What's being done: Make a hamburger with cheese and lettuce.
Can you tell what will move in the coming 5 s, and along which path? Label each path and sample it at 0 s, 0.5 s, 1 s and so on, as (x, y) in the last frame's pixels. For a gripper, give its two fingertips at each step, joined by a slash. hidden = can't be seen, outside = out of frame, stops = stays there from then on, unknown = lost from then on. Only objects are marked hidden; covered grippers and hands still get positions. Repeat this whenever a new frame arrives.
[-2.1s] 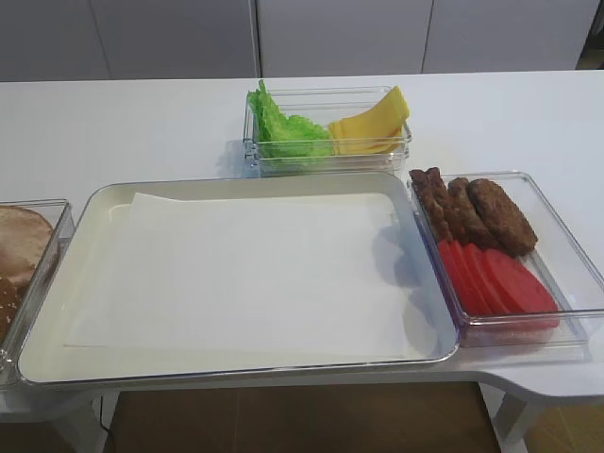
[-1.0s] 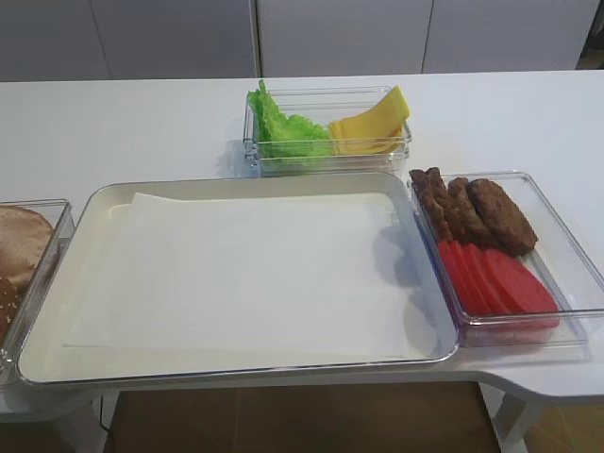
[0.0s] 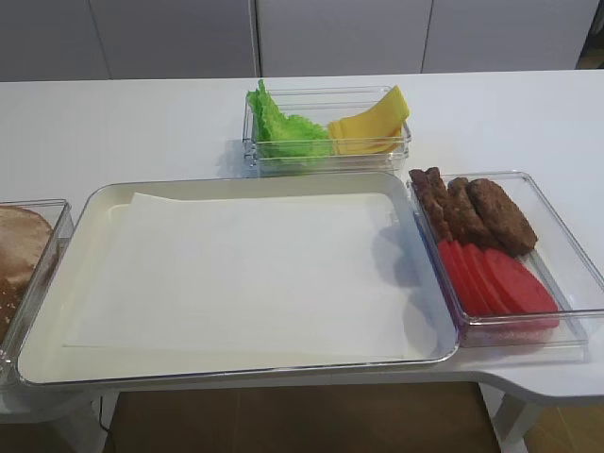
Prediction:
bottom bun slice: (11, 243) (11, 243) (11, 243) (11, 243) (11, 243) (11, 243) (11, 243) (11, 243) hidden hidden (38, 124)

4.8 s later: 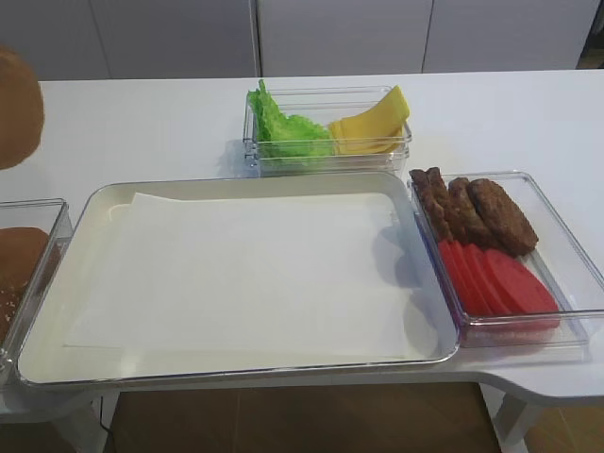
bottom bun slice: (2, 109) (93, 147) (168, 184) (205, 203) (217, 220) (224, 230) (230, 234) (235, 239) (238, 245) (238, 252) (237, 256)
black robot gripper: outside (103, 125)/(81, 140) (177, 172)/(160, 185) (214, 196)/(199, 209) (228, 213)/(212, 225) (235, 222)/(219, 234) (241, 227)/(225, 239) (247, 232)/(231, 243) (252, 236)/(234, 246) (258, 238)/(234, 245) (264, 234)/(222, 234)

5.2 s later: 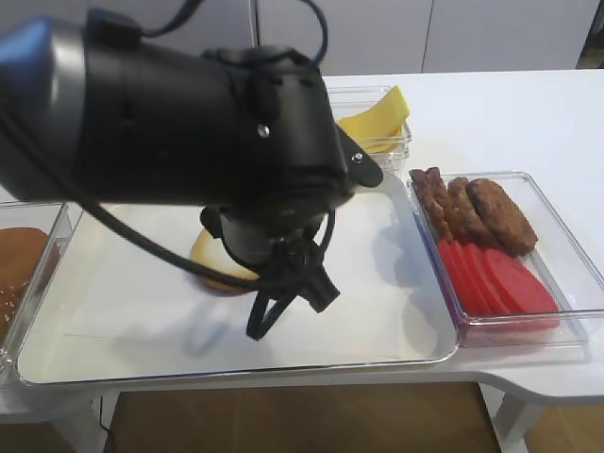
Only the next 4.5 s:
black robot gripper: (264, 232)/(215, 228) (232, 199)/(186, 179) (70, 138)/(17, 130) outside outside outside outside outside outside outside

